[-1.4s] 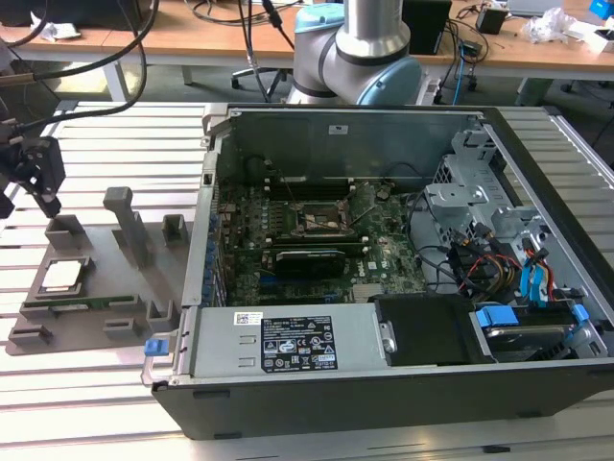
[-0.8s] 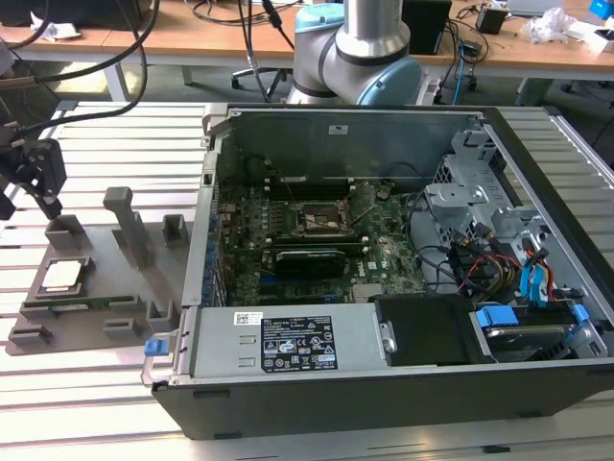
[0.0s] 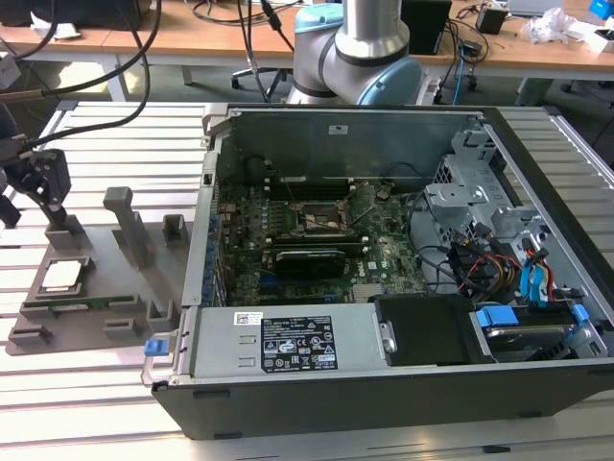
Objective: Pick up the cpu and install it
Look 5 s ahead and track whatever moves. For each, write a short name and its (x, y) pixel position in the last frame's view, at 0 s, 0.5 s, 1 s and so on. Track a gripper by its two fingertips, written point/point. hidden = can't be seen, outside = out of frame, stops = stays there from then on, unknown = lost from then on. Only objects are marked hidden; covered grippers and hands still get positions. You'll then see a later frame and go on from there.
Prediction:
gripper: (62, 224)/(21, 225) (63, 226)/(23, 227) (64, 228)/(24, 228) (66, 230)/(25, 230) (67, 232)/(27, 233) (70, 236)/(31, 237) (69, 237)/(29, 239) (64, 238)/(24, 239) (61, 238)/(21, 240) stops

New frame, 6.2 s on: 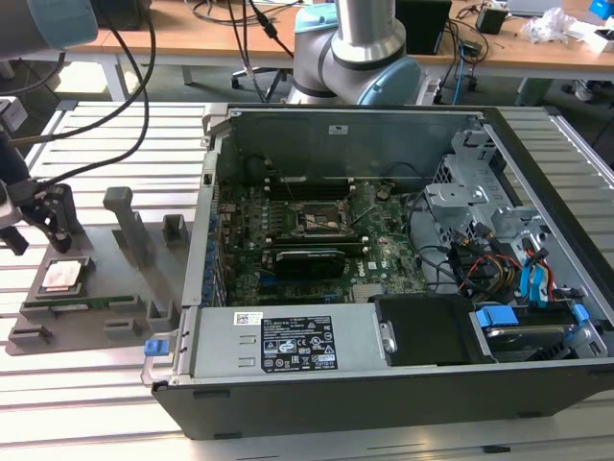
gripper: (67, 251)/(29, 253) (70, 252)/(31, 254) (71, 254)/(32, 256) (72, 255)/(33, 257) (72, 257)/(34, 259) (74, 260)/(36, 263) (78, 263)/(40, 266) (79, 270)/(41, 274) (83, 273)/(45, 277) stops

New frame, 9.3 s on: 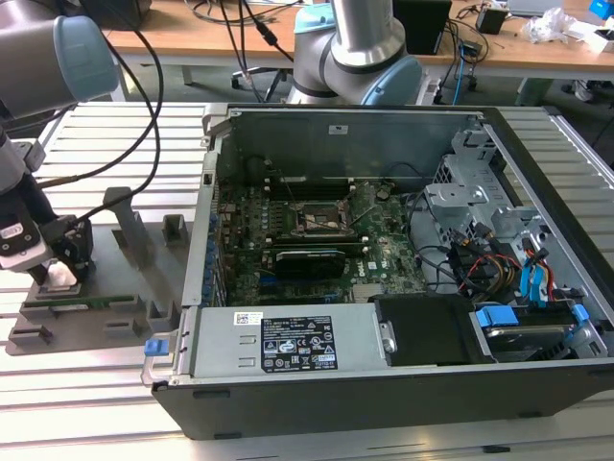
silver square CPU: (61, 275) (59, 272) (56, 269) (53, 265) (49, 261) (45, 256) (41, 251) (37, 247) (35, 244) (33, 242) (31, 239)
gripper: (84, 279)/(51, 282) (82, 276)/(49, 279) (80, 273)/(47, 276) (78, 269)/(44, 273) (75, 266)/(41, 269) (72, 261)/(36, 264) (68, 256)/(32, 259) (65, 251)/(28, 254) (62, 248)/(25, 251) stops

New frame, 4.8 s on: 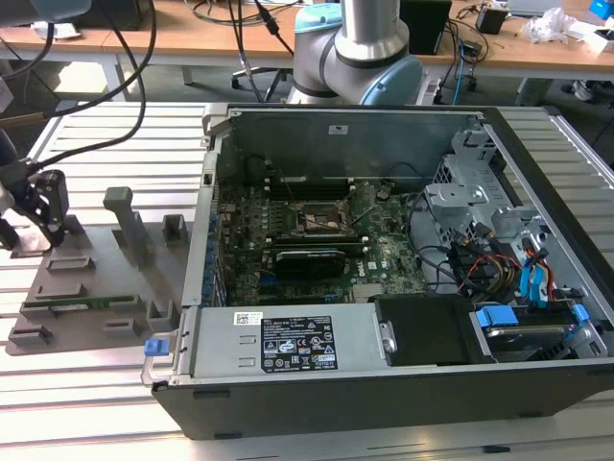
silver square CPU: (32, 240) (30, 238) (28, 236) (26, 233) (24, 231) (22, 229) (19, 224) (16, 221) (13, 217) (11, 214) (9, 210)
gripper: (60, 245)/(23, 248) (59, 243)/(21, 246) (58, 241)/(20, 244) (56, 239)/(18, 242) (54, 236)/(16, 240) (53, 234)/(14, 237) (51, 231)/(12, 234) (48, 227)/(8, 231) (45, 223)/(5, 227) (43, 220)/(3, 224) (41, 217)/outside

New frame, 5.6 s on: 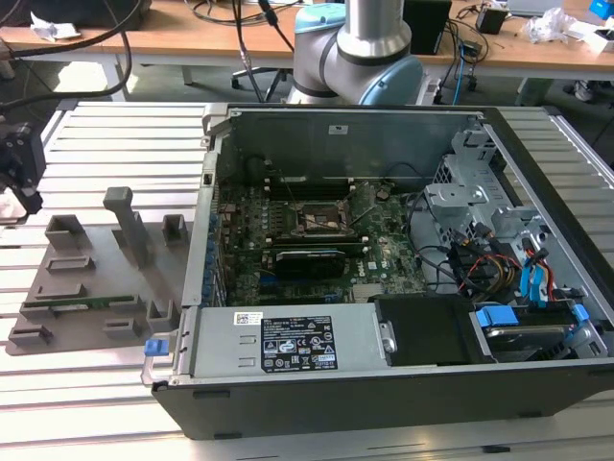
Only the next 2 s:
gripper: (38, 213)/outside (34, 207)/outside (30, 201)/outside (28, 193)/outside (16, 169)/outside

